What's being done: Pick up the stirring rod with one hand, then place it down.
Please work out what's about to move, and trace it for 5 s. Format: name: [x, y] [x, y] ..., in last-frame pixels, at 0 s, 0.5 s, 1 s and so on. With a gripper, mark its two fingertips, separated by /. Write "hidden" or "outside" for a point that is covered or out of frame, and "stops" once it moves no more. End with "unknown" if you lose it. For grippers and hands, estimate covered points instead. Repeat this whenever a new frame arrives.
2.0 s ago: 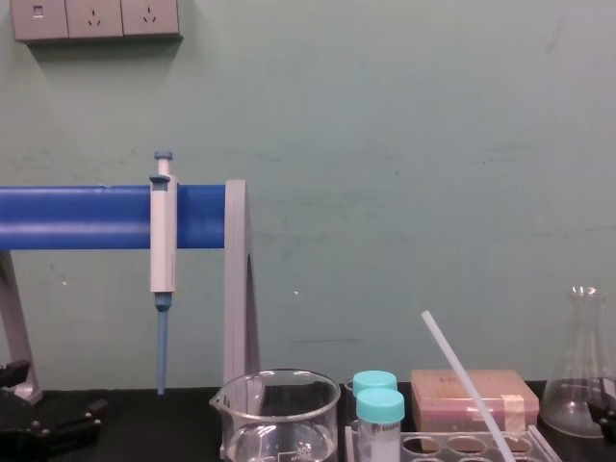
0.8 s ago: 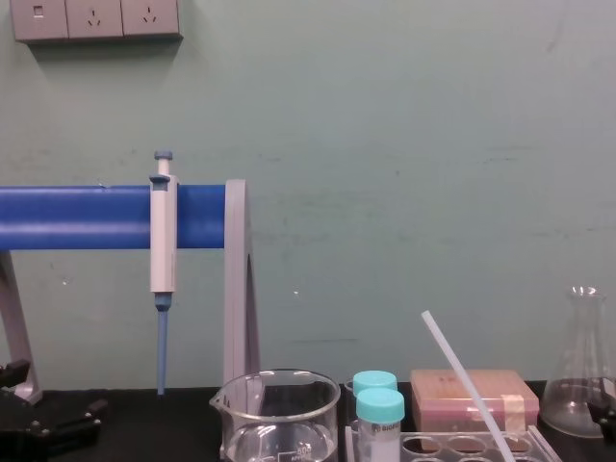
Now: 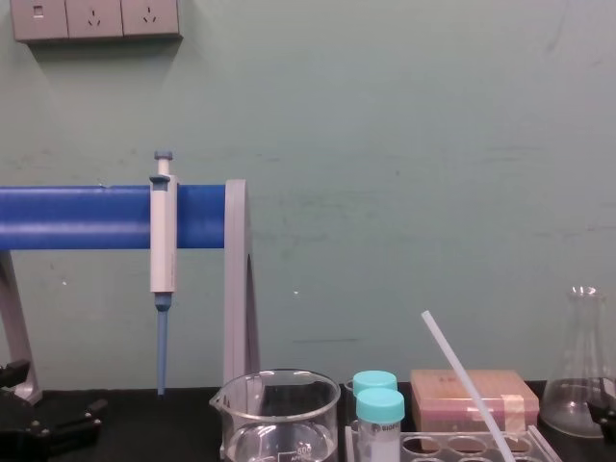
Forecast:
white stirring rod: [486, 419] [486, 419] [486, 419] [486, 419] [486, 419] [486, 419] [486, 419] [486, 419] [488, 418] [492, 413] [500, 393]
right black gripper: [591, 410]/[614, 377] [570, 376]/[614, 342] [516, 351]/[571, 314] [476, 340]/[530, 308] [445, 340]/[490, 316] [419, 362]/[457, 339] [421, 375]/[458, 353] [424, 371]/[453, 353] [434, 366]/[450, 357] [444, 358]/[450, 355] [453, 335]/[460, 332]

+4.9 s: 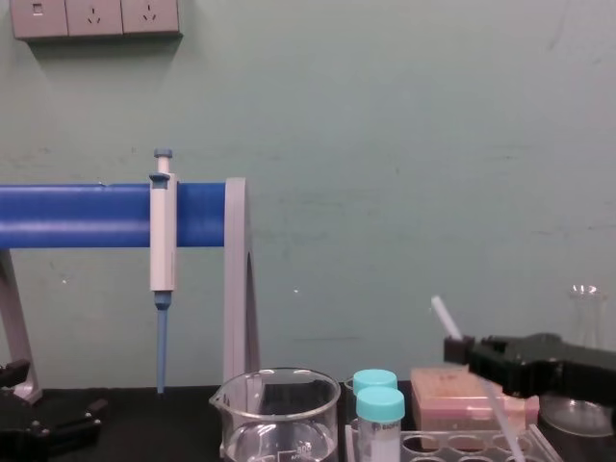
white stirring rod: [497, 406] [514, 339] [550, 246] [584, 249] [581, 273] stops
right black gripper: [448, 349]/[454, 346] [474, 276]/[481, 273] [515, 181]/[527, 178] [553, 181]/[569, 178] [550, 205]/[565, 201] stops

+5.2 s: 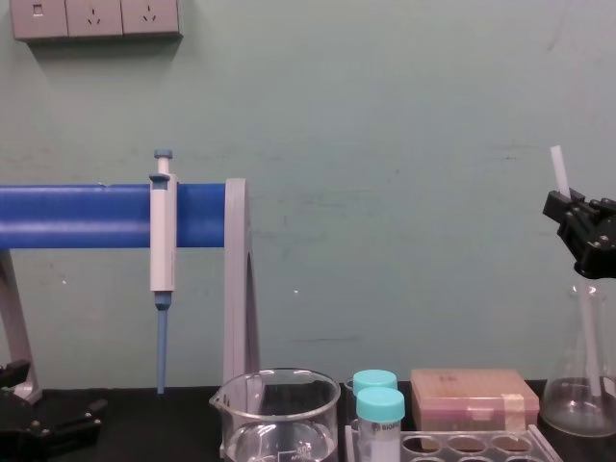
white stirring rod: [580, 271] [580, 271] [580, 271] [576, 272] [568, 272] [551, 280] [521, 298] [504, 316] [497, 335] [500, 360] [500, 377]
right black gripper: [549, 203]/[564, 200] [549, 203]/[564, 200] [549, 203]/[564, 200] [543, 203]/[558, 200] [533, 202]/[548, 199] [514, 209]/[528, 205] [484, 227]/[496, 223] [466, 245]/[479, 241] [456, 264]/[469, 260] [459, 291]/[472, 287] [459, 308]/[473, 304]

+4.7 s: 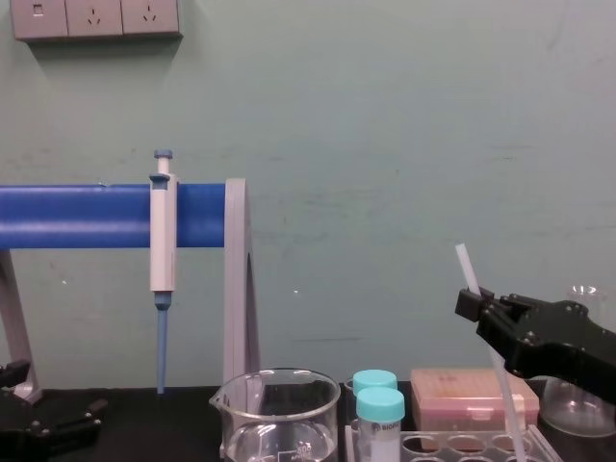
white stirring rod: [501, 372] [499, 380] [496, 388] [494, 397] [488, 418] stops
right black gripper: [460, 302]/[474, 298] [459, 312]/[472, 308] [458, 321]/[470, 317] [456, 330]/[469, 326] [442, 331]/[468, 319] [430, 337]/[477, 316] [428, 339]/[480, 315] [468, 259]/[532, 239] [505, 294]/[562, 274] [543, 329]/[592, 309] [573, 357]/[614, 337]

